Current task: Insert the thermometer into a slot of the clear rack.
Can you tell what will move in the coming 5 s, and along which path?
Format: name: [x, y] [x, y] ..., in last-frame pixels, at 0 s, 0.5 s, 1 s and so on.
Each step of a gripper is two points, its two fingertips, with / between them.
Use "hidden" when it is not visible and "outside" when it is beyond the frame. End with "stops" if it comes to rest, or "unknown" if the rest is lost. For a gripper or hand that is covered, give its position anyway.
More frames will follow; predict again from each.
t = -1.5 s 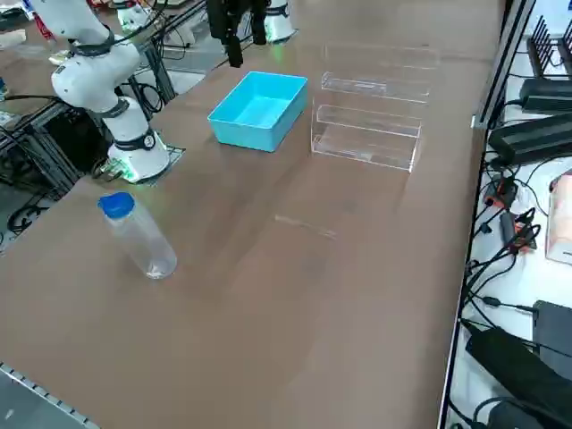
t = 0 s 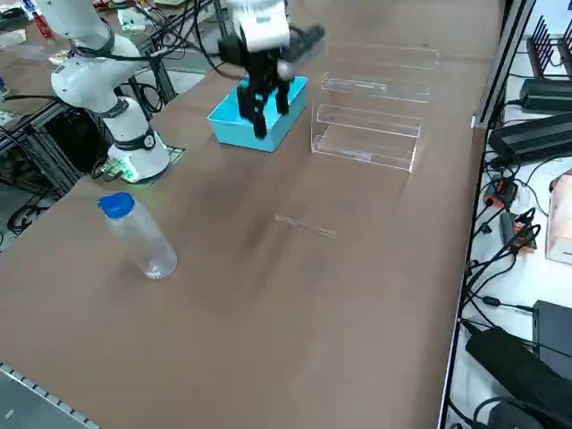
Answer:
clear glass thermometer: [305, 226] [305, 226] [305, 226] [305, 226] [305, 226] [305, 226] [305, 226] [308, 225] [312, 224] [316, 223] [332, 181]
black robot gripper: [261, 138]/[283, 114] [277, 177]/[297, 153] [290, 209]/[308, 185] [292, 220]/[309, 198] [294, 231]/[311, 210] [296, 235]/[310, 216] [298, 237]/[309, 221] [301, 233]/[310, 221] [305, 230]/[311, 221] [309, 226]/[312, 222] [326, 184]/[329, 180]

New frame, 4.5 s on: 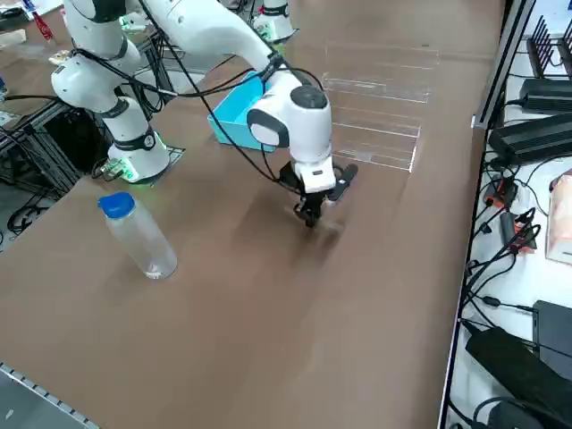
clear glass thermometer: [316, 223] [332, 181] [349, 139] [367, 124] [368, 122] [368, 119] [368, 118] [366, 121] stops
black robot gripper: [309, 226]/[312, 222] [326, 184]/[329, 180] [343, 142]/[346, 138] [362, 126]/[364, 122] [363, 124]/[364, 119] [363, 121]/[365, 117] [363, 121]/[365, 116] [359, 123]/[363, 116] [347, 122]/[354, 108] [335, 121]/[346, 100] [310, 107]/[326, 83]

